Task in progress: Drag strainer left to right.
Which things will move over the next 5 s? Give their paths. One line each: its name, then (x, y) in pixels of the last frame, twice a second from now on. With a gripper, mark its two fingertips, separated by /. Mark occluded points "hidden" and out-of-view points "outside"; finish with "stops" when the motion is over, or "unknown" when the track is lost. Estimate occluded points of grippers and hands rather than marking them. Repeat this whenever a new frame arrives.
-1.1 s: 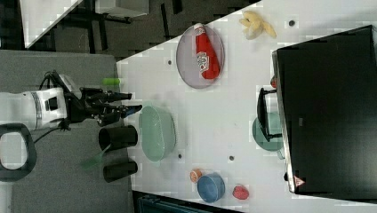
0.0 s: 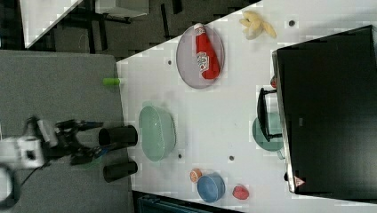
green strainer: (157, 133) (157, 133) (158, 132) (161, 130) (164, 127) (177, 126) (191, 125) (209, 124) (225, 124) stops
robot gripper: (103, 124)/(116, 147) (134, 138)/(139, 158) (147, 134)/(150, 154) (158, 124)/(160, 147) (168, 114)/(170, 139) (183, 112)/(184, 140) (198, 110)/(200, 141) (220, 109)/(221, 140) (239, 108)/(240, 140) (244, 110)/(245, 136) (183, 113)/(189, 140)

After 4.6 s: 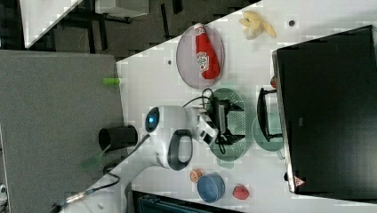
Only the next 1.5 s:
robot gripper: (244, 110)/(246, 136) (175, 113)/(181, 141) (122, 117)/(134, 146) (125, 125)/(138, 154)

